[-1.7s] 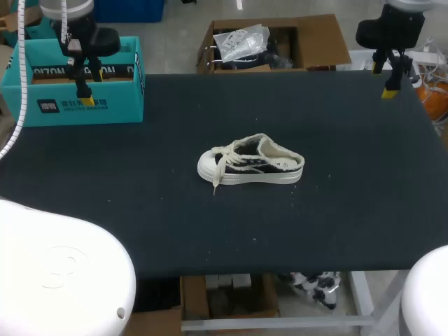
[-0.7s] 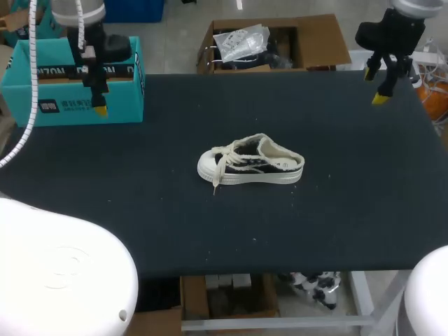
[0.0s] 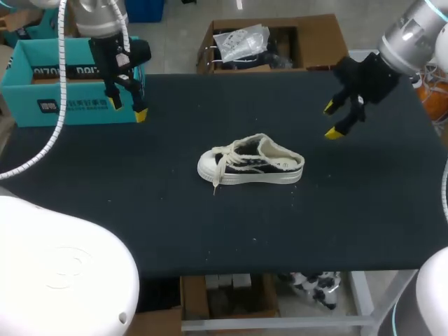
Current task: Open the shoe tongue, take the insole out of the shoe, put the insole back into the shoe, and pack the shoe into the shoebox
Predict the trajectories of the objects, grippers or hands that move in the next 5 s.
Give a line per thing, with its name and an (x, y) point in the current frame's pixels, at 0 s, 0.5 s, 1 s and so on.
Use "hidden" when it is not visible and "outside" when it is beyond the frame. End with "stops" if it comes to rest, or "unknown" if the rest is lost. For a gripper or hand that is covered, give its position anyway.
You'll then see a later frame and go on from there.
robot's left gripper: (129, 108) (135, 111) (171, 117) (197, 125) (202, 126) (207, 127) (214, 129) (239, 135) (252, 142) (251, 143) (227, 135)
robot's right gripper: (331, 121) (333, 126) (321, 147) (305, 157) (293, 166) (288, 170) stops

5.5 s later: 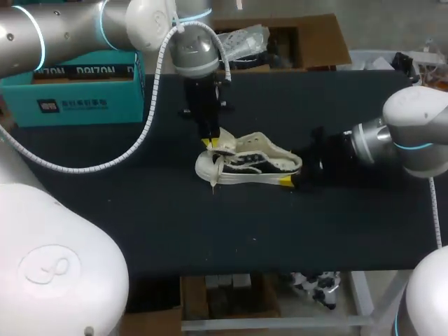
robot's left gripper: (211, 142) (212, 130) (221, 111) (236, 111) (252, 139) (253, 142) (254, 164) (256, 172) (254, 170) (256, 167) (258, 161)

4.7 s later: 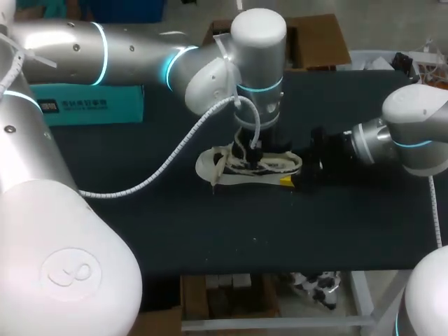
blue and white insole: (251, 168) (252, 166) (252, 165) (255, 162) (262, 161) (265, 161) (265, 161) (265, 159) (265, 155) (272, 158) (283, 147)
robot's left gripper: (257, 165) (258, 159) (259, 159) (265, 153) (268, 152) (278, 156) (288, 159) (291, 155) (286, 149) (290, 152) (289, 140)

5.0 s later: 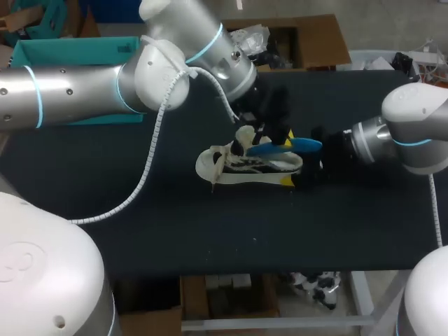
black and white canvas shoe: (249, 162) (249, 162) (249, 162) (249, 162) (249, 162) (249, 162) (249, 162) (249, 162) (247, 161) (243, 162) (239, 162)
blue and white insole: (283, 147) (291, 129) (288, 111) (272, 97) (234, 90) (183, 99) (158, 115) (152, 121) (161, 110) (174, 88) (188, 62)
robot's left gripper: (289, 140) (298, 121) (288, 96) (270, 81) (222, 74) (165, 80) (137, 101) (134, 107) (138, 99) (161, 68) (171, 42)
robot's right gripper: (286, 169) (304, 165) (325, 152) (322, 132) (300, 120) (273, 127) (266, 133) (262, 138) (259, 140) (254, 141) (254, 147)

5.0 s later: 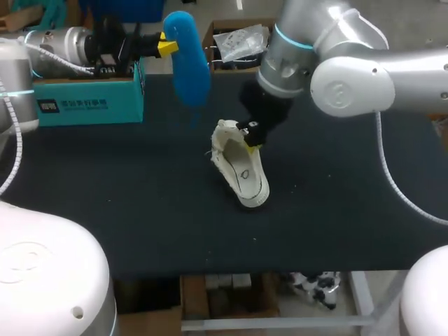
black and white canvas shoe: (239, 162) (245, 166) (253, 168) stops
blue and white insole: (188, 62) (188, 61) (192, 64) (200, 81) (209, 98) (217, 114) (222, 120) (222, 123) (223, 125) (223, 125) (226, 126)
robot's left gripper: (171, 42) (171, 39) (175, 45) (182, 51) (186, 65) (200, 91) (206, 96) stops
robot's right gripper: (254, 147) (262, 154) (268, 157) (281, 156) (285, 159) (303, 161) (306, 159) (310, 159) (308, 155) (308, 153) (296, 151)

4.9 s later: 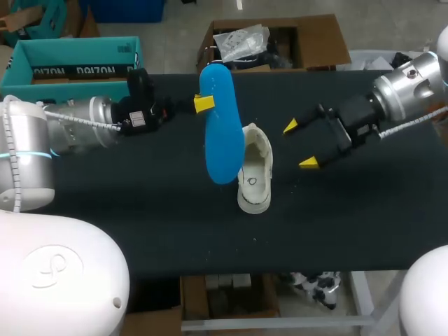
blue and white insole: (223, 125) (239, 131) (255, 137) (260, 138) (266, 147) (270, 153) (272, 166) (274, 179) stops
robot's left gripper: (206, 99) (228, 115) (240, 123) (245, 125) (236, 125) (226, 119) (223, 115) stops
robot's right gripper: (298, 149) (284, 154) (279, 159) (279, 159) (281, 166) (285, 173) (286, 185) (287, 192) stops

